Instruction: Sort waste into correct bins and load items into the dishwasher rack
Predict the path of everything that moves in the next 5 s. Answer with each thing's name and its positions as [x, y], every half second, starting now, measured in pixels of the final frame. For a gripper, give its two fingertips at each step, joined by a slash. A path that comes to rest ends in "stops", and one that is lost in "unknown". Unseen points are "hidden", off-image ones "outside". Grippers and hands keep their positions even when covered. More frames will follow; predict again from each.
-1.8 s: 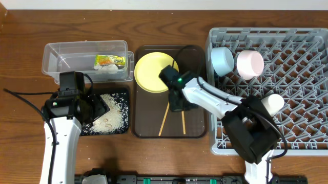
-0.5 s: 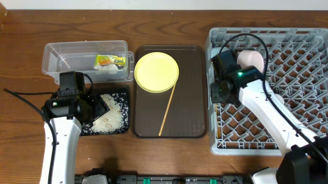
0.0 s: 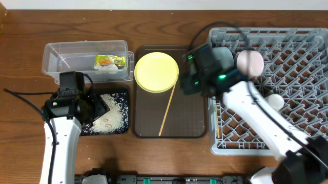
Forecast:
wooden chopstick: [168, 107] [168, 107] [182, 96] [200, 88] [216, 92] [220, 96] [218, 106] stops
yellow plate: [156, 72] [156, 72] [156, 72] [156, 72] [156, 72] [156, 72] [156, 72] [156, 72] [156, 72] [159, 84] [183, 80]
robot's right gripper: [179, 83]/[195, 80] [166, 109]/[180, 106] [179, 110]/[180, 110] [203, 89]/[203, 89] [216, 98]/[216, 98] [222, 100]/[222, 100] [218, 97]/[227, 97] [188, 60]/[203, 58] [170, 78]/[183, 74] [180, 82]/[181, 82] [196, 75]/[196, 75]

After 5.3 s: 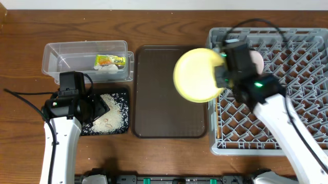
yellow plate: [200, 75] [248, 84] [245, 86] [242, 89] stops
robot's left gripper: [84, 117]/[102, 105] [84, 117]/[102, 105] [84, 117]/[102, 105] [87, 116]/[104, 104] [104, 109]/[124, 105] [99, 115]/[119, 113] [89, 118]/[117, 118] stops
robot's right gripper: [227, 68]/[227, 68] [280, 74]/[280, 74] [269, 81]/[269, 81] [236, 82]/[248, 81] [241, 80]/[265, 83] [243, 91]/[271, 95] [247, 111]/[277, 114] [247, 116]/[276, 118] [251, 109]/[283, 110] [251, 102]/[283, 102] [246, 101]/[275, 101]

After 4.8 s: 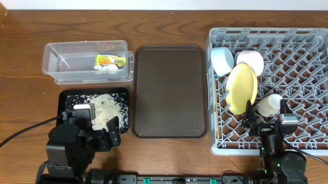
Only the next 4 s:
robot's left gripper: [89, 118]/[117, 118] [89, 118]/[117, 118] [89, 118]/[118, 118] [89, 118]/[118, 118] [84, 120]/[113, 118] [88, 110]/[114, 108] [89, 107]/[115, 105] stops
robot's right gripper: [249, 100]/[280, 100] [240, 105]/[268, 103] stops

